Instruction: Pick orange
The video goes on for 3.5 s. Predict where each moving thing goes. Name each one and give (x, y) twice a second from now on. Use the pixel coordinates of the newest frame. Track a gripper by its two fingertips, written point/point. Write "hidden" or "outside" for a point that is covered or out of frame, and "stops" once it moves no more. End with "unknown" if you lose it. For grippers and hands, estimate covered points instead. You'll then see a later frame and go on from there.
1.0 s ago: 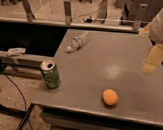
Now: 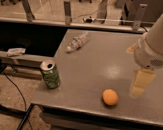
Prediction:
orange: (110, 97) (110, 97) (110, 97) (110, 97) (110, 97) (111, 98) (114, 90) (116, 83)
robot gripper: (127, 52)/(133, 97) (115, 63)/(125, 109) (108, 71)/(120, 118) (104, 77)/(116, 122) (103, 79)/(113, 120) (103, 87)/(109, 112) (105, 83)/(110, 102) (108, 75)/(114, 94)

